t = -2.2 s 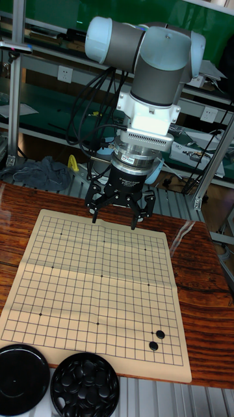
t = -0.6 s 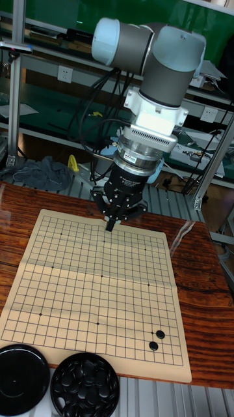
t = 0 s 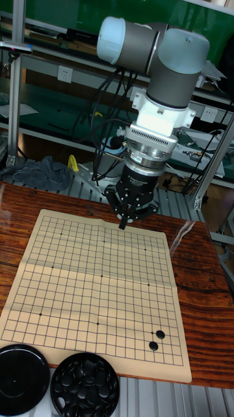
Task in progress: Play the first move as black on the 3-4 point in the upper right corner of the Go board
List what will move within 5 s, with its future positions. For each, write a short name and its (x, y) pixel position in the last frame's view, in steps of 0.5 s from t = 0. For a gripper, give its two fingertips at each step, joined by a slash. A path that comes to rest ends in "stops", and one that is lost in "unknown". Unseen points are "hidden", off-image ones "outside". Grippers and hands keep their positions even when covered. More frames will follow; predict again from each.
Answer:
black two-finger gripper: (120, 228)/(123, 229) (120, 234)/(123, 236) (123, 247)/(126, 248) (123, 262)/(127, 262) (117, 284)/(120, 285) (112, 300)/(115, 301) (110, 305)/(113, 306) (107, 311)/(111, 312) (101, 331)/(106, 331) (94, 350)/(102, 350) (90, 357)/(98, 356)

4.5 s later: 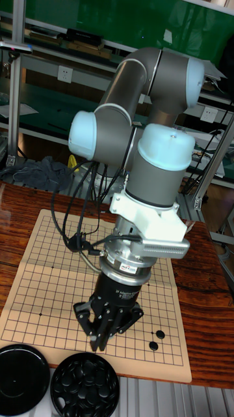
black two-finger gripper: (94, 350)/(102, 350) (90, 357)/(98, 356) (88, 360)/(97, 358) (89, 358)/(98, 355) (86, 362)/(94, 359) (82, 365)/(91, 363) (82, 368)/(91, 365) (83, 370)/(91, 368) (80, 373)/(89, 370) (79, 377)/(87, 374) (78, 381)/(86, 378)

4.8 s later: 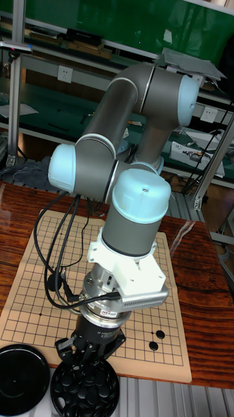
black two-finger gripper: (78, 380)/(87, 377) (77, 381)/(86, 378) (77, 383)/(86, 380) (77, 383)/(86, 380) (77, 383)/(86, 379) (77, 383)/(85, 380) (76, 383)/(85, 380) (76, 384)/(84, 381) (74, 386)/(83, 383) stops

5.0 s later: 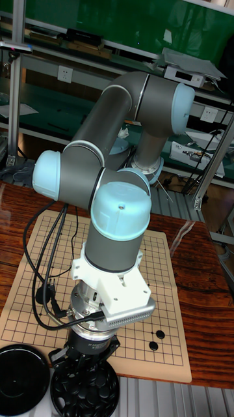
black two-finger gripper: (75, 387)/(84, 383) (74, 384)/(83, 381) (74, 381)/(82, 378) (73, 381)/(80, 377) (71, 382)/(78, 377) (69, 383)/(77, 377) (68, 385)/(78, 379) (71, 387)/(84, 381) (80, 384)/(94, 380) (87, 379)/(101, 376) (87, 376)/(101, 376)

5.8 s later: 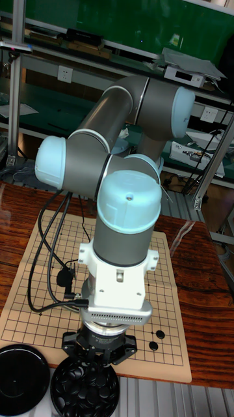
black two-finger gripper: (86, 373)/(101, 374) (86, 376)/(101, 379) (86, 377)/(101, 380) (87, 375)/(102, 379) (87, 374)/(102, 378) (87, 374)/(102, 378) (87, 374)/(102, 378) (87, 375)/(101, 379) (84, 375)/(98, 379) (82, 375)/(97, 379) (82, 377)/(97, 380)

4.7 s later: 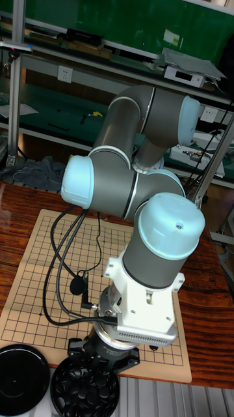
black Go stone: (101, 380) (102, 382) (102, 383) (102, 383) (102, 384) stops
black two-finger gripper: (82, 375)/(97, 379) (82, 378)/(97, 381) (83, 380)/(97, 383) (85, 383)/(99, 385) (87, 386)/(102, 386) (90, 389)/(104, 388) (92, 392)/(106, 390) (92, 392)/(107, 390) (91, 392)/(106, 389) (89, 391)/(104, 388) (87, 387)/(101, 383)

